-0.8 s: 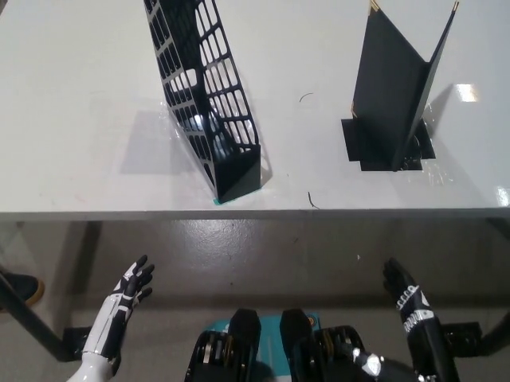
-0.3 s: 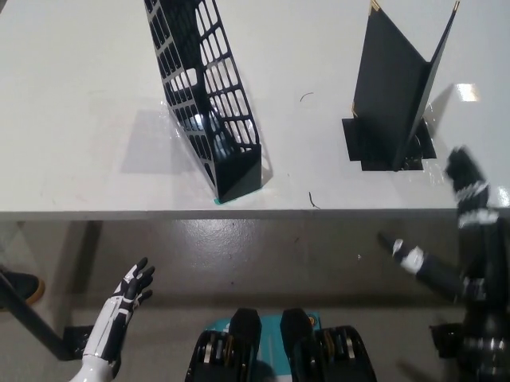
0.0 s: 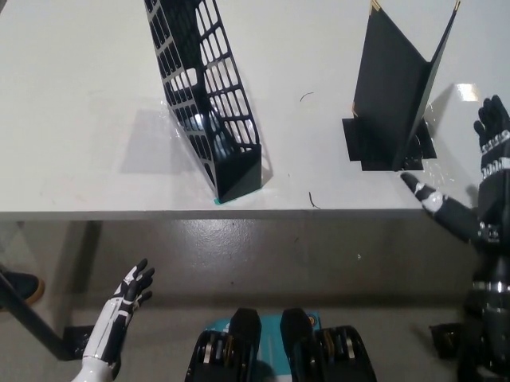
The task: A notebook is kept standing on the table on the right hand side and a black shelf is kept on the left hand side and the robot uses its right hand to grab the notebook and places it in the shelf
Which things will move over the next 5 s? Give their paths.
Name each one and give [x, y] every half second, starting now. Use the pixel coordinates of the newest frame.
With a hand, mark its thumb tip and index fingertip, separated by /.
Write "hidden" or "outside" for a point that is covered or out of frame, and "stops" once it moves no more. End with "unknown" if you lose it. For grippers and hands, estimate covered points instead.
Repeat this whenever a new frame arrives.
black notebook: [398, 86] [398, 86] [397, 85] [388, 82] [382, 72] [387, 36] [356, 6] hidden [239, 0] [214, 6] [214, 22]
left robot hand: [151, 294]/[146, 260] [150, 304]/[144, 271] [150, 310]/[145, 277] [150, 311]/[146, 278] stops
right robot hand: [403, 175]/[496, 97] [402, 139]/[480, 69] [374, 105]/[444, 67] [384, 69]/[427, 63] [382, 52]/[422, 48] [391, 9]/[437, 8] [359, 0]/[400, 0] outside outside [199, 0]/[239, 0] [186, 0]/[228, 0]

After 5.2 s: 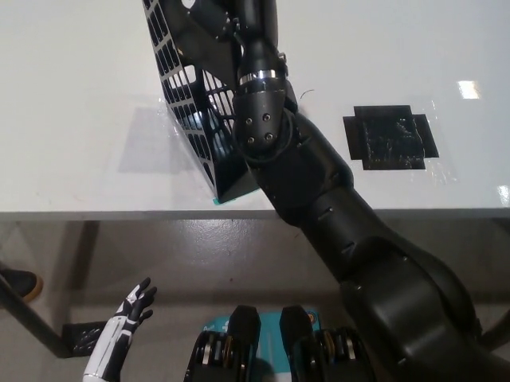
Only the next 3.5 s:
black notebook: [214, 28] [203, 41] [199, 72] [198, 69] [198, 69] [198, 69] [193, 72] [199, 70]
right robot hand: [180, 0]/[223, 0] [161, 4]/[211, 0] [143, 22]/[209, 0] [175, 0]/[243, 0] [259, 0]/[343, 0] [347, 209]/[432, 121] [359, 314]/[420, 241] [348, 322]/[403, 256]

